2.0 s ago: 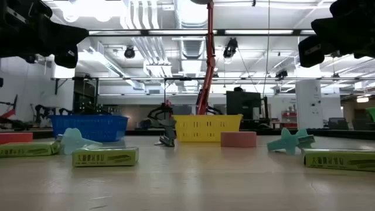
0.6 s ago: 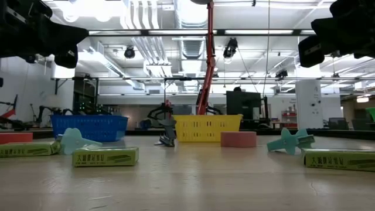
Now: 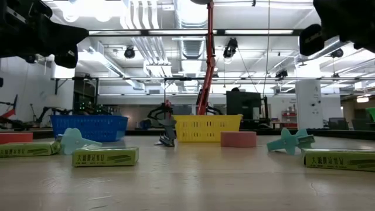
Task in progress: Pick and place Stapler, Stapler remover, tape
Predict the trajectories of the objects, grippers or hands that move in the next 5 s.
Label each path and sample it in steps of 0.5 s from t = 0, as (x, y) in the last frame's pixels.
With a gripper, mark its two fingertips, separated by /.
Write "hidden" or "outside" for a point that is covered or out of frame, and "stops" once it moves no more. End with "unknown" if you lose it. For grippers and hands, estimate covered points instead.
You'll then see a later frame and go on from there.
red tape roll: (238, 139) (238, 139) (238, 139) (238, 139) (238, 139) (238, 139) (252, 122) (268, 101) hidden hidden hidden
robot's left gripper: (86, 38)/(85, 37) (86, 41)/(85, 40) (86, 41)/(85, 41) (86, 42)/(85, 41) (87, 43)/(85, 42) (87, 46)/(86, 45) (87, 46)/(86, 46) (87, 47)/(86, 47) stops
robot's right gripper: (315, 2)/(315, 2) (293, 18)/(293, 18) (266, 40)/(265, 43) (249, 54)/(242, 65) (245, 102)/(237, 106) (243, 135)/(237, 133) (245, 135)/(244, 135) (268, 102)/(266, 103) outside outside outside

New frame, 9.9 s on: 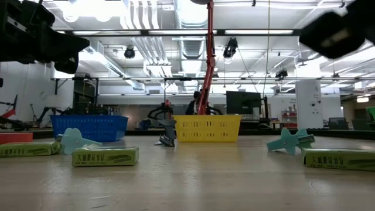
green staple box: (342, 159) (342, 159) (342, 159) (342, 159) (342, 159) (342, 159) (342, 159) (340, 159) (331, 155) (303, 134) (234, 86)
robot's right gripper: outside outside/(371, 49) outside outside outside outside/(358, 33) (366, 86)/(323, 97) (366, 133)/(319, 132) (362, 161)/(327, 155) (319, 137)/(305, 136) (227, 78)/(225, 78)

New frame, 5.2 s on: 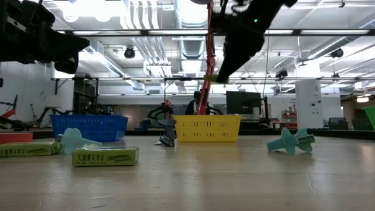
robot's left gripper: (86, 50)/(85, 49) (86, 50)/(85, 49) (86, 50)/(85, 49) (86, 50)/(85, 49) (86, 50)/(85, 49) (86, 50)/(85, 49) (86, 50)/(85, 49) (86, 50)/(85, 49) (90, 18)/(90, 17) (95, 16)/(93, 12) (116, 24)/(113, 7)
robot's right gripper: (220, 82)/(220, 82) (217, 108)/(218, 107) (229, 74)/(228, 74) (254, 48)/(254, 48) (265, 61)/(265, 62) (270, 73)/(269, 74) (271, 59)/(271, 59) (274, 48)/(274, 49) stops

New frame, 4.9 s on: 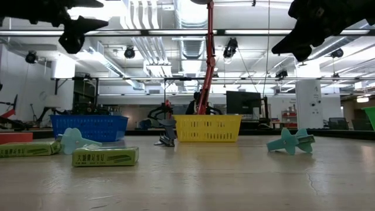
gray staple remover: (167, 133) (167, 133) (167, 133) (167, 133) (167, 133) (168, 133) (170, 133) (172, 132) (176, 129) (172, 117) (140, 94)
robot's left gripper: (111, 29)/(108, 13) (130, 35)/(128, 20) (142, 70)/(140, 60) (151, 107)/(160, 98) (149, 124)/(160, 116) (157, 125)/(164, 120) (161, 118)/(165, 115) (164, 121)/(166, 119) (167, 118)/(167, 118) (167, 108)/(167, 108) (130, 78)/(130, 78)

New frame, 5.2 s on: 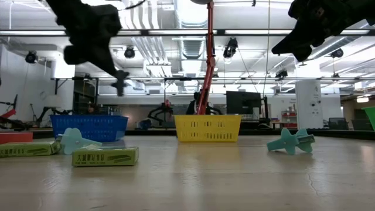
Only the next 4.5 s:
gray staple remover: (120, 83) (88, 85) (80, 107) hidden hidden hidden hidden hidden hidden hidden
robot's left gripper: (111, 69)/(111, 69) (82, 73)/(82, 73) (77, 92)/(78, 92) (79, 91)/(83, 90) (95, 68)/(99, 64) (97, 54)/(97, 46) (90, 90)/(89, 87) (83, 112)/(83, 111) (71, 131)/(70, 132) (73, 132)/(72, 132)

